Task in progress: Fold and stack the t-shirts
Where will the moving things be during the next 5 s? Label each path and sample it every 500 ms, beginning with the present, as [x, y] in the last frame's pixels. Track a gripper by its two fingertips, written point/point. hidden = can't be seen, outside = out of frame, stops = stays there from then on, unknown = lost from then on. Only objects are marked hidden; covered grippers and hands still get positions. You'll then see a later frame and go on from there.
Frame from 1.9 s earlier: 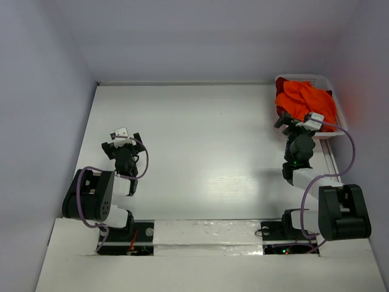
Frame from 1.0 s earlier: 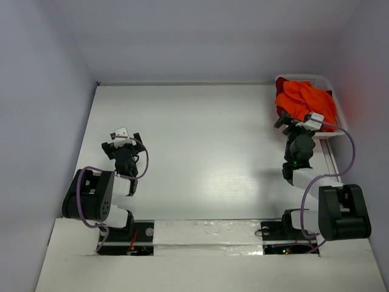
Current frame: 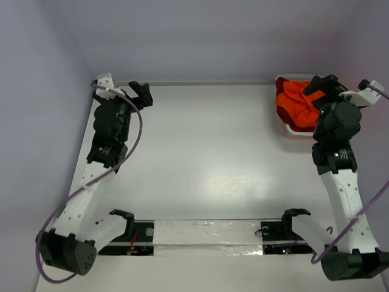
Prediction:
robot's left gripper: [121, 89]/[146, 83] [98, 62]/[127, 57] [118, 66]/[146, 60] [122, 82]/[149, 80] [122, 78]/[147, 78] [117, 86]/[141, 74] [129, 93]/[152, 81] [128, 90]/[151, 79] [125, 88]/[148, 76] [124, 86]/[147, 74] [120, 84]/[144, 71]
robot's right gripper: [317, 75]/[337, 90] [325, 61]/[345, 75] [325, 62]/[348, 76] [329, 60]/[352, 73] [326, 58]/[348, 73] [290, 76]/[308, 86] [297, 81]/[314, 92] [280, 89]/[296, 97] [292, 90]/[307, 99] stops

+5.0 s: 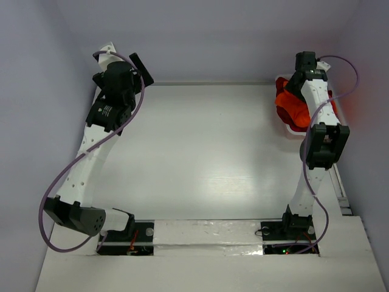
orange t-shirt: [306, 105] [306, 105] [306, 105] [306, 103] [306, 100] [295, 113] [268, 148] [241, 184] [234, 178] [232, 162] [234, 150]
robot's left gripper: [120, 84]/[144, 71] [118, 84]/[142, 71] [117, 84]/[141, 71] [117, 84]/[141, 71] [123, 91]/[147, 79] [132, 98]/[154, 86] [138, 114]/[158, 102] [138, 122]/[157, 110] [137, 123]/[155, 111] [153, 138]/[171, 131] [175, 149]/[186, 145]
robot's right gripper: [294, 93]/[307, 101] [297, 94]/[307, 101] [300, 97]/[303, 100] [302, 99]/[302, 99] [310, 91]/[310, 91] [293, 56]/[293, 56] [304, 67]/[304, 67] [250, 103]/[250, 103] [232, 113]/[232, 113] [243, 93]/[243, 93] [243, 90]/[243, 90]

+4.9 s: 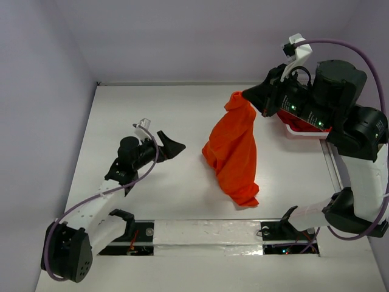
robot's left gripper: [171, 149]/[184, 145] [190, 157]/[196, 149] [198, 175]/[202, 161] [203, 148]/[205, 145] [199, 163]/[203, 156] [200, 174]/[205, 165] [200, 180]/[206, 168] [205, 171]/[210, 159] [207, 168]/[210, 158] [209, 164]/[211, 156] [210, 159]/[211, 156]
robot's right gripper: [242, 90]/[242, 90] [250, 86]/[250, 86] [256, 83]/[256, 83] [257, 82]/[257, 82] [257, 81]/[257, 81] [257, 81]/[257, 81] [255, 82]/[255, 82] [252, 82]/[252, 82] stops

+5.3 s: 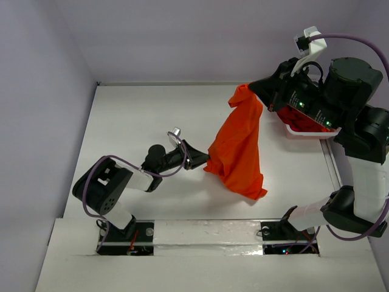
orange t-shirt: [238, 147] [238, 146] [238, 145] [238, 137] [237, 128] [233, 124] [225, 121] [224, 140] [223, 159] [219, 171] [215, 159]
robot's left gripper: [210, 158]/[211, 156] [211, 154]/[211, 154] [209, 149]/[209, 149] [198, 130]/[198, 129] [171, 113]/[172, 113] [158, 103]/[158, 103] [152, 94]/[152, 94] [148, 98]/[148, 98] [137, 117]/[138, 117] [127, 139]/[128, 139] [136, 114]/[137, 114]
robot's right gripper: [250, 82]/[250, 82] [252, 80]/[252, 80] [257, 78]/[257, 78] [283, 68]/[283, 68] [309, 69]/[309, 69] [315, 73]/[315, 73] [307, 77]/[307, 77] [309, 85]/[309, 85] [323, 120]/[323, 120] [334, 145]/[334, 145] [300, 108]/[300, 108]

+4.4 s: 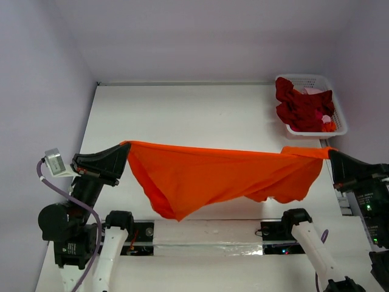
orange t-shirt: [220, 175] [216, 162] [212, 149] [208, 137] [214, 138] [220, 140] [224, 141] stops
robot's left gripper: [128, 138]/[129, 139] [128, 121]/[129, 120] [142, 109]/[143, 108] [144, 102]/[145, 101] [147, 110]/[149, 108] [151, 118]/[164, 105] [187, 115]/[191, 105] [189, 121]/[195, 111] [185, 128]/[194, 118] [188, 128]/[197, 119] [193, 128]/[202, 119]
robot's right gripper: [335, 145]/[335, 145] [311, 119]/[311, 119] [275, 92]/[275, 92] [265, 84]/[265, 84] [261, 76]/[261, 76] [254, 75]/[254, 75] stops

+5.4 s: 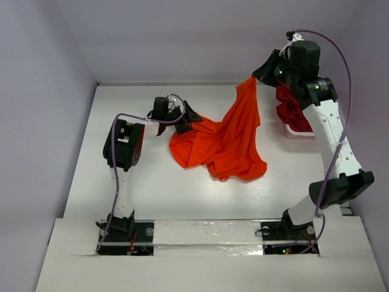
orange t-shirt: [224, 141] [224, 141] [224, 141] [224, 141] [221, 137] [217, 131] [218, 113] [217, 106] [214, 109] [209, 122] [205, 138]
robot's left gripper: [195, 128]/[203, 120] [199, 127]/[202, 124] [199, 127]/[201, 126] [199, 127]/[200, 126] [198, 126]/[198, 126] [180, 89]/[181, 88] [151, 80]/[152, 79] [146, 74]/[147, 73] [136, 67]/[137, 66] [125, 79]/[125, 78] [110, 75]/[111, 75]
robot's right gripper: [253, 73]/[253, 73] [253, 72]/[253, 72] [253, 73]/[253, 73] [253, 72]/[253, 72] [252, 74]/[252, 74] [259, 73]/[259, 73] [289, 59]/[289, 59] [292, 59]/[292, 59] [302, 61]/[302, 61] [321, 95]/[321, 95] [329, 98]/[329, 98]

